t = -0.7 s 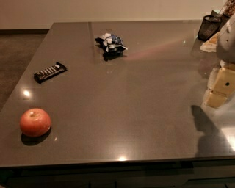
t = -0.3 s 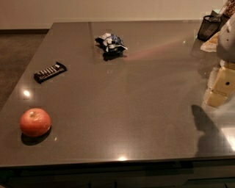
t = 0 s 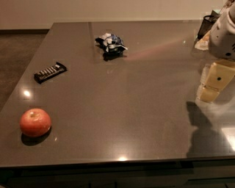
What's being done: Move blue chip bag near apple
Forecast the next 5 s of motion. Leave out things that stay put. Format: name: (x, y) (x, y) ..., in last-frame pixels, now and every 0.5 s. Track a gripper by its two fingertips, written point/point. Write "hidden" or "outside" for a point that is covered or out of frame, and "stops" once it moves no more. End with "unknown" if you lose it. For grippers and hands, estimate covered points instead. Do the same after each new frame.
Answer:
crumpled blue chip bag: (111, 44) (111, 44) (111, 44) (111, 44) (111, 44) (111, 44) (111, 44) (110, 44) (109, 45) (108, 46) (107, 49)
robot gripper: (202, 105)/(198, 95) (176, 88)/(174, 78) (157, 76)/(157, 67) (142, 67)/(143, 59) (130, 63)/(131, 55) (117, 61)/(119, 53) (105, 59)/(106, 51) (104, 56)/(105, 49) (103, 54)/(104, 46) (103, 51)/(104, 45) (108, 50)/(108, 45)

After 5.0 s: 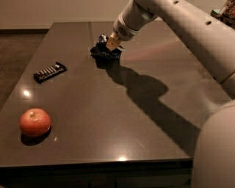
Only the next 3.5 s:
crumpled blue chip bag: (107, 49) (109, 56) (112, 64) (106, 74) (99, 82) (92, 89) (85, 96) (81, 98)
robot gripper: (108, 50)/(108, 45) (113, 56)/(113, 51) (118, 65)/(118, 58) (114, 75)/(114, 67) (109, 83)/(108, 74) (102, 90)/(101, 80) (95, 97)/(94, 86) (93, 106)/(87, 87)

